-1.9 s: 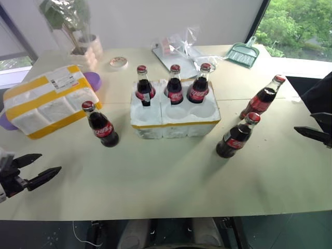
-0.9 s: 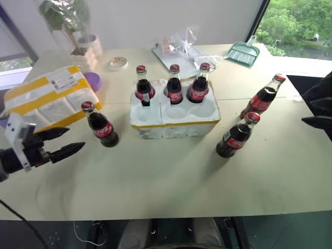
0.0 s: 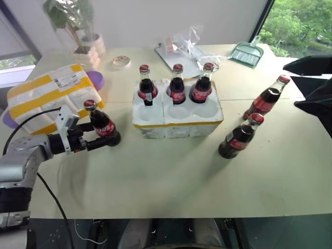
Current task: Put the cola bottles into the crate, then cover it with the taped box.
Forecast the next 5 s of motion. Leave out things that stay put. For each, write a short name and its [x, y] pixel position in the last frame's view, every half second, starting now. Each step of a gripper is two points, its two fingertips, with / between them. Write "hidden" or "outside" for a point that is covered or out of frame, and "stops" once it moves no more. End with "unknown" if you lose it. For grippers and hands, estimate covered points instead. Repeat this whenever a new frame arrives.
glass cola bottle: [104, 125] [105, 115] [131, 94] [147, 95] [149, 105] stops
glass cola bottle: [238, 137] [238, 137] [238, 137] [238, 137] [238, 137] [238, 137] [238, 137] [241, 137] [247, 128] [211, 107] [183, 101]
left gripper: [104, 123]/[116, 137] [106, 118]/[118, 128] [131, 98]/[141, 110] [146, 98]/[155, 113] [149, 94]/[154, 114] [123, 100]/[117, 130] [139, 119]/[135, 147] [139, 117]/[136, 145] [138, 116]/[136, 143] [135, 112]/[135, 139] [132, 111]/[134, 138]
right gripper: [283, 68]/[294, 104] [272, 76]/[281, 109] [266, 81]/[270, 113] [267, 86]/[265, 116] [260, 85]/[255, 112] [306, 91]/[288, 115] [267, 141]/[250, 154] [246, 131]/[233, 146] [245, 132]/[229, 136] [210, 111]/[196, 118] [184, 99]/[170, 114]

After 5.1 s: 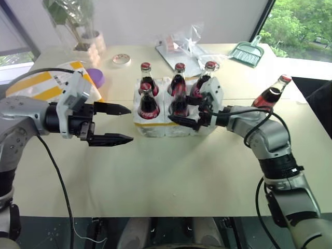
glass cola bottle: [264, 101] [264, 101] [264, 101] [264, 101] [274, 81] [229, 79] [205, 96] [209, 103] stops
white foam box with yellow tape: [53, 100] [53, 100] [53, 100] [53, 100] [53, 100] [53, 100] [53, 100] [53, 100] [53, 100] [57, 97] [58, 96]
left gripper: [132, 112]/[134, 139] [135, 110]/[136, 137] [137, 109]/[138, 136] [137, 108]/[139, 135] [137, 108]/[139, 135] [138, 107]/[140, 134] [137, 105]/[139, 133] [113, 103]/[121, 129] [10, 127]/[33, 147] [13, 113]/[31, 133] [18, 106]/[32, 125]
right gripper: [182, 99]/[168, 117] [216, 99]/[201, 110] [272, 105]/[250, 107] [265, 94]/[247, 99] [274, 75]/[257, 78] [227, 76]/[208, 80] [202, 94]/[187, 105] [231, 75]/[218, 91] [248, 75]/[240, 93] [253, 68]/[245, 85] [259, 63]/[251, 80]

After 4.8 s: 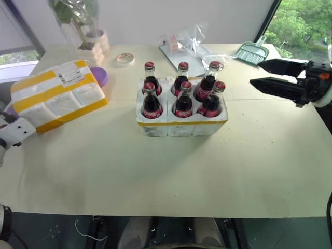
white foam box with yellow tape: [58, 96] [59, 95] [60, 94] [61, 94] [59, 98] [52, 102] [48, 102] [49, 100] [53, 96] [56, 92] [59, 81]
left gripper: [16, 107]/[31, 126] [21, 106]/[33, 124] [24, 106]/[33, 121] [25, 109]/[30, 118] [25, 122]/[31, 131] [23, 130]/[32, 140] [22, 125]/[32, 138] [26, 120]/[36, 133] [31, 119]/[38, 128] [33, 115]/[37, 121] [30, 102]/[34, 107]
right gripper: [257, 64]/[250, 81] [261, 61]/[252, 77] [263, 58]/[253, 74] [262, 58]/[252, 73] [259, 60]/[249, 75] [257, 60]/[247, 75] [261, 57]/[251, 71] [263, 61]/[255, 76] [262, 65]/[254, 80] [260, 66]/[251, 81] [259, 71]/[250, 86]

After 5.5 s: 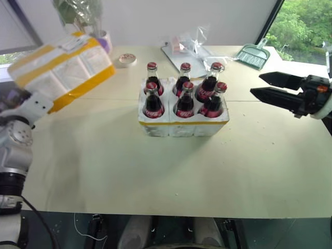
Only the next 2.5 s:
white foam box with yellow tape: [62, 71] [109, 59] [155, 63] [182, 65] [182, 75] [181, 85]
left gripper: [27, 88]/[30, 93] [65, 68]/[67, 74] [103, 62]/[104, 68] [122, 56]/[123, 63] [109, 64]/[115, 79] [96, 73]/[106, 94]
right gripper: [258, 76]/[250, 91] [259, 81]/[249, 95] [259, 84]/[248, 97] [259, 84]/[248, 96] [255, 84]/[245, 96] [251, 84]/[242, 96]

